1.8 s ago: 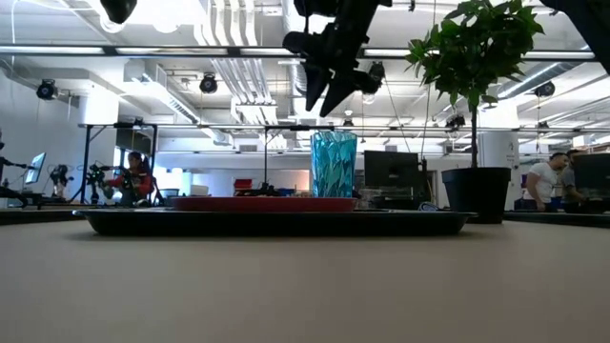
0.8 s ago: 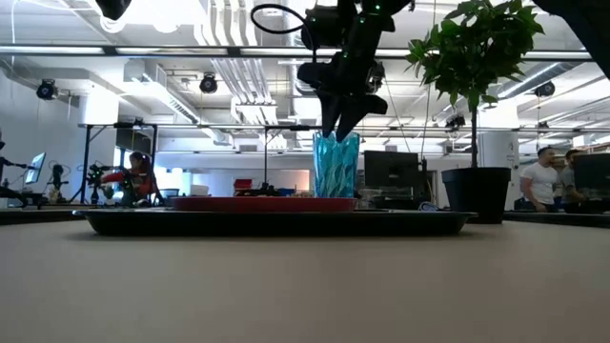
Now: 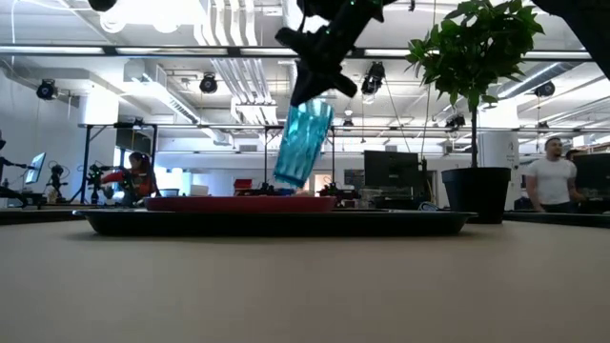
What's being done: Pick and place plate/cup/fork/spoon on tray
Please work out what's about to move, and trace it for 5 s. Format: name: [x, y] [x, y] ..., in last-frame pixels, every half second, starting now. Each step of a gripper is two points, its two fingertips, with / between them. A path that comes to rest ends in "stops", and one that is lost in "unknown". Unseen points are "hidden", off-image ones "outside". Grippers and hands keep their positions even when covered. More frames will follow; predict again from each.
blue faceted cup: [302, 144] [244, 145] [234, 150] [246, 162] [249, 171] [244, 170] [221, 171] stops
robot's left gripper: outside outside outside outside outside outside [146, 37]/[149, 27] [185, 103]/[185, 102] [201, 105]/[197, 106] [200, 118]/[194, 120] [205, 140]/[200, 142]
robot's right gripper: [292, 109]/[292, 109] [243, 105]/[243, 105] [234, 112]/[234, 112] [248, 137]/[248, 137] [243, 131]/[245, 132] [239, 119]/[241, 121] [239, 95]/[242, 98] outside outside outside outside

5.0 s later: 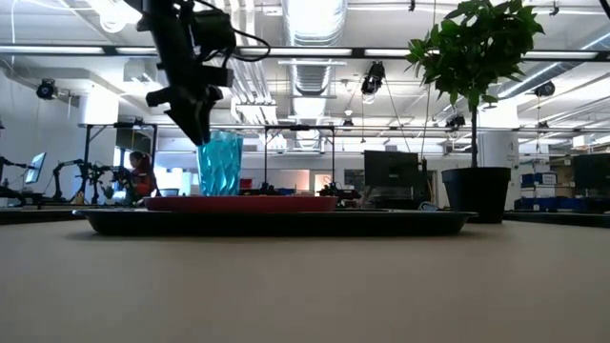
blue faceted cup: [220, 171] [214, 156] [192, 163] [192, 168] [192, 165] [190, 165] [188, 166] [185, 167] [187, 168] [189, 170] [191, 171]
robot's left gripper: [205, 140]/[200, 142] [200, 126]/[200, 126] [180, 132]/[180, 132] [180, 138]/[180, 138] [186, 129]/[186, 129] [187, 129]/[185, 129] [185, 130]/[183, 129] [181, 131]/[180, 131] [183, 133]/[182, 133] [185, 134]/[184, 134] [192, 125]/[188, 125]

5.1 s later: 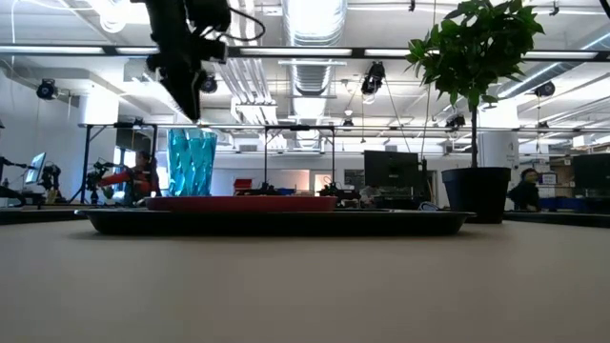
metal spoon with red handle: hidden hidden hidden hidden hidden hidden hidden [581, 201] [515, 150] [399, 155] [364, 200]
robot's left gripper: [196, 116]/[192, 115] [176, 51]/[174, 48] [142, 7]/[141, 1] [141, 2]/outside [147, 5]/outside outside outside outside outside outside outside
robot's right gripper: outside outside outside outside outside outside outside outside [552, 95]/[552, 95] [386, 150]/[386, 150] [351, 211]/[351, 211]

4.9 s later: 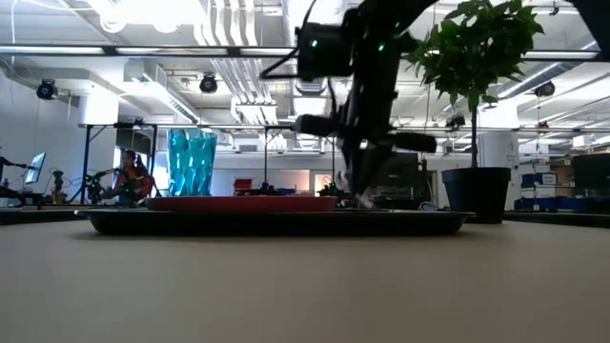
metal spoon with red handle: [364, 197] [364, 213] stops
robot's right gripper: [355, 194]/[355, 194] [356, 222]/[356, 222] [357, 220]/[357, 220] [354, 219]/[361, 220] [408, 136]/[416, 137] [608, 73]/outside outside outside outside outside [553, 106]/[553, 106]

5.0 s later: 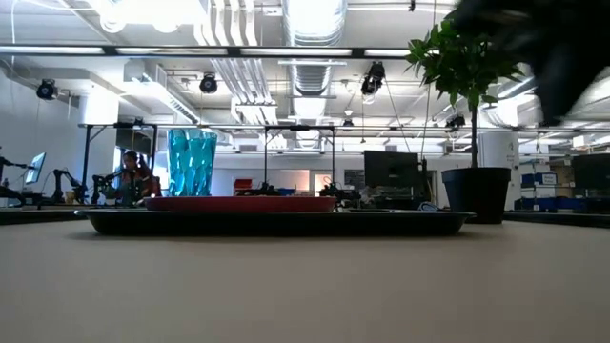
metal fork: [551, 124] [402, 141] [376, 212] [380, 210] [382, 210] [384, 213] stops
robot's right gripper: [553, 106]/[553, 106] [399, 146]/[399, 146] [389, 217]/[389, 217] [383, 217]/[383, 217] [384, 218]/[384, 218] [389, 222]/[389, 222] [387, 222]/[391, 222] [337, 164]/[341, 164] [293, 159]/[293, 159] [287, 212]/[287, 212] [302, 217]/[302, 217]

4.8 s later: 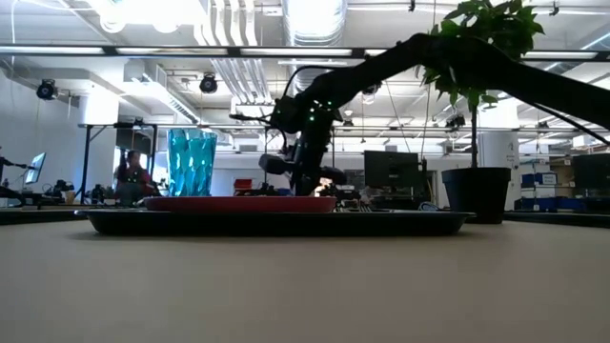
blue faceted cup: [191, 171] [185, 170] [178, 169] [175, 169] [175, 169] [175, 169] [176, 169] [180, 168] stops
red plate: [240, 206] [217, 205] [193, 205] [189, 205] [189, 205] [189, 205] [188, 205] [191, 205] [196, 205] stops
black tray: [274, 222] [255, 225] [236, 227] [232, 228] [232, 228] [232, 228] [232, 228] [242, 229] [251, 231] stops
metal spoon with red handle: [364, 215] [359, 215] [352, 215] [350, 215] [350, 215] [350, 215] [351, 215] [363, 216] [372, 216] stops
metal fork: [383, 214] [385, 214] [386, 214] [385, 214] [385, 214] [385, 214] [386, 214] [400, 215] [412, 215] stops
robot's right gripper: [293, 214]/[293, 214] [303, 219]/[303, 219] [301, 219]/[301, 219] [300, 131]/[300, 131] [343, 124]/[343, 124] [379, 201]/[379, 201] [386, 188]/[386, 188] [453, 188]/[453, 188] [532, 177]/[532, 177] [500, 149]/[500, 149] [488, 195]/[488, 195]

